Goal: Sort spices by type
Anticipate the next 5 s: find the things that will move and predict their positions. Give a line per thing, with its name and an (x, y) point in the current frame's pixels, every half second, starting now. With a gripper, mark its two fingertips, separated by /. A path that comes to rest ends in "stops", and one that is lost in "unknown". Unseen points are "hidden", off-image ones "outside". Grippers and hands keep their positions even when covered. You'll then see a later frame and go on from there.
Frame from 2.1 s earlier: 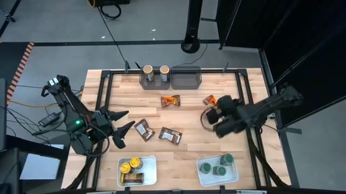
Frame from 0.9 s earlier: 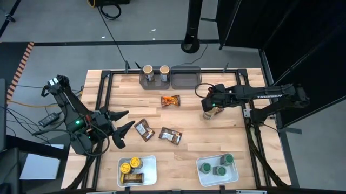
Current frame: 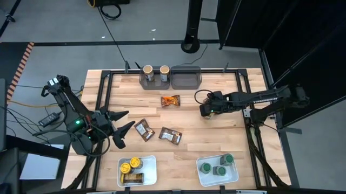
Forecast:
spice jar with tan lid: (208, 114) (206, 114) hidden (202, 115) (202, 115) hidden hidden (193, 114) (185, 103) (177, 94) (170, 89)
robot's right gripper: (204, 110)/(215, 108) (204, 111)/(213, 109) (203, 112)/(210, 109) (200, 112)/(211, 108) (199, 110)/(210, 106) (197, 115)/(208, 110) (199, 114)/(206, 110) (194, 114)/(201, 109) (183, 104)/(190, 99) (172, 93)/(178, 87) (161, 93)/(167, 86)

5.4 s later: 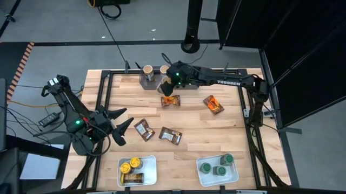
spice jar with tan lid: (164, 85) (159, 79) (155, 76) (156, 77) (158, 77) (160, 77) (159, 78) stops
robot's right gripper: (161, 86)/(167, 81) (157, 79)/(163, 74) (152, 76)/(158, 70) (153, 80)/(158, 73) (157, 77)/(162, 71) (159, 79)/(163, 72) (157, 82)/(162, 75) (156, 83)/(161, 75) (156, 80)/(161, 72) (186, 84)/(189, 74) (209, 97)/(216, 89)

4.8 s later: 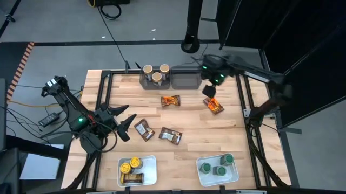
orange and brown snack packet: (214, 105) (213, 104) (212, 104) (208, 100) (192, 80) (184, 74) hidden (184, 79) (184, 79) hidden hidden
robot's left gripper: (129, 105)/(136, 114) (130, 107)/(136, 115) (131, 108)/(137, 116) (131, 108)/(137, 116) (131, 107)/(137, 116) (131, 107)/(137, 116) (131, 107)/(137, 116) (131, 108)/(137, 117) (131, 108)/(137, 117) (131, 108)/(137, 117) (139, 109)/(145, 117)
robot's right gripper: (206, 91)/(211, 82) (209, 106)/(216, 98) (209, 110)/(215, 104) (207, 105)/(208, 104) (187, 71)/(187, 71) (183, 75)/(186, 73) (170, 88)/(172, 83) (168, 102)/(169, 94) (171, 108)/(172, 99) (171, 102)/(171, 101) (176, 67)/(177, 66)

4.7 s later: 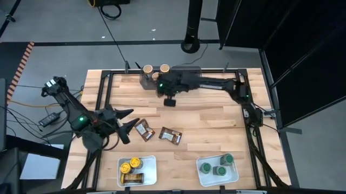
orange and brown snack packet: (165, 92) hidden hidden (181, 80) (181, 80) (181, 80) (181, 79) (181, 79) (181, 79) (181, 79) hidden
brown snack packet with white label: (144, 130) (144, 130) (144, 130) (145, 130) (149, 128) (160, 113) (172, 99) (182, 83) (190, 75) (192, 78) (192, 80)
robot's left gripper: (133, 109)/(139, 118) (137, 109)/(143, 117) (140, 121)/(144, 128) (141, 122)/(142, 133) (144, 126)/(145, 135) (149, 129)/(149, 130) (167, 115)/(167, 116) (178, 77)/(178, 78) (184, 71)/(185, 72) (186, 71)/(189, 76) (180, 114)/(178, 119)
robot's right gripper: (167, 92)/(167, 91) (180, 62)/(181, 61) (177, 67)/(179, 63) (174, 70)/(176, 66) (174, 75)/(176, 70) (182, 70)/(183, 66) (213, 63)/(215, 59) (223, 73)/(226, 68) (220, 79)/(222, 74) (220, 87)/(222, 82) (222, 96)/(223, 91)

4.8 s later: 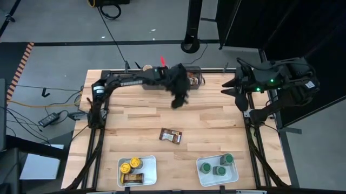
brown snack packet with white label: (170, 136) (170, 136) (171, 136) (173, 133) (184, 130) (191, 88) (189, 85) (187, 82) stops
robot's left gripper: (189, 95)/(189, 101) (171, 133)/(168, 138) (167, 134)/(166, 139) (169, 132)/(168, 134) (178, 130)/(178, 130) (187, 93)/(187, 93) (180, 73)/(180, 73) (182, 71)/(184, 75) (183, 68)/(184, 74) (109, 58)/(110, 67) (79, 83)/(79, 89)
robot's right gripper: (221, 92)/(222, 87) (223, 100)/(223, 94) (223, 104)/(223, 98) (219, 106)/(220, 100) (219, 110)/(220, 104) (222, 115)/(222, 109) (221, 112)/(221, 105) (221, 110)/(221, 104) (229, 109)/(228, 102) (262, 85)/(260, 79) (262, 105)/(257, 99)

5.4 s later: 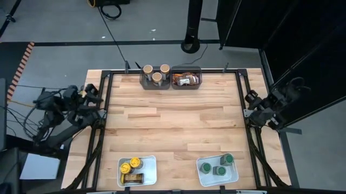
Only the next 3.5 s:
robot's left gripper: (104, 99)/(100, 106) (121, 92)/(120, 96) (130, 93)/(130, 97) (135, 105)/(135, 110) (136, 116)/(134, 122) stops
robot's right gripper: (253, 114)/(248, 109) (240, 125)/(236, 120) (241, 131)/(237, 125) (224, 122)/(223, 116) (220, 123)/(219, 118) stops

